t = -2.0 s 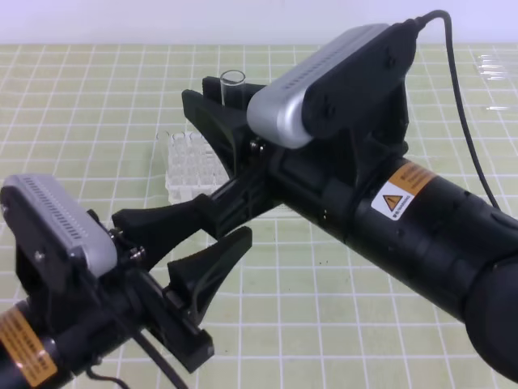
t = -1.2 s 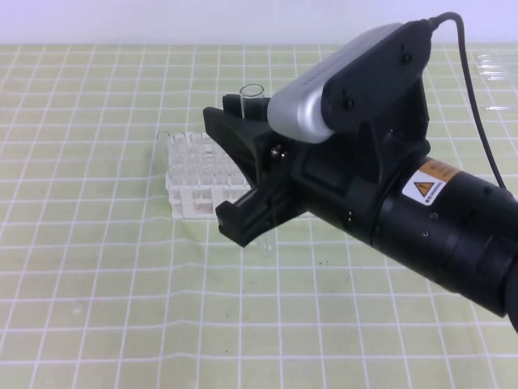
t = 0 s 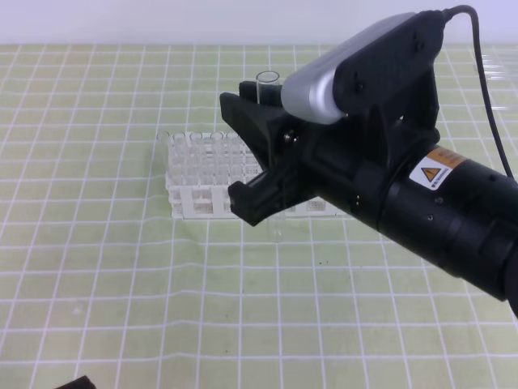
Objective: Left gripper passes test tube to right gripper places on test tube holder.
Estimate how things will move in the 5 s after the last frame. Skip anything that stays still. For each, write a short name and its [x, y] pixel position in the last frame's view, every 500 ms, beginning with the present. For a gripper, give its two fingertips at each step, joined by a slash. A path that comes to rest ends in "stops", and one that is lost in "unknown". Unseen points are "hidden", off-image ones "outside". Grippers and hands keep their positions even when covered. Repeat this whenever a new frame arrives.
clear glass test tube: [273, 158] [272, 160] [313, 135] [294, 103] [264, 85] [260, 100] [255, 114] [252, 127] [253, 133] stops
right gripper: [224, 100]/[244, 87] [223, 102]/[242, 90] [269, 75]/[289, 61] [265, 43]/[283, 33] [240, 33]/[256, 26] [238, 51]/[252, 44] [232, 68]/[246, 62] [229, 84]/[242, 78] [231, 93]/[244, 87] stops

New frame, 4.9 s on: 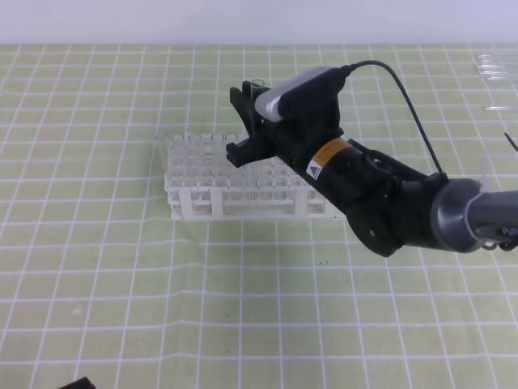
clear glass test tube: [255, 133] [252, 137] [249, 139] [252, 135] [252, 135] [251, 139] [249, 143] [250, 160] [250, 171] stops
right gripper: [233, 92]/[246, 84] [227, 96]/[240, 88] [223, 99]/[236, 92] [227, 94]/[240, 87] [229, 93]/[242, 86] [227, 99]/[239, 92] [225, 103]/[237, 97] [224, 106]/[241, 97] [222, 100]/[243, 89] [267, 83]/[281, 72] [355, 151]/[364, 142]

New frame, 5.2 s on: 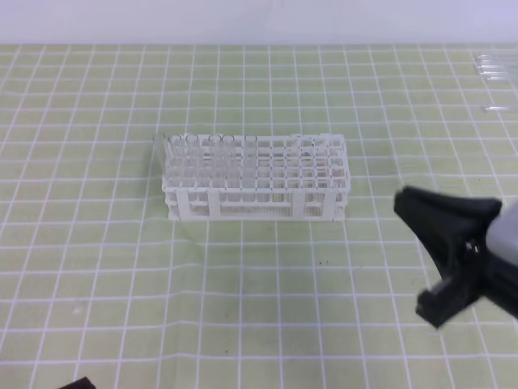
right gripper: [398, 202]/[407, 192] [424, 212]/[433, 203] outside outside outside outside outside outside outside outside outside

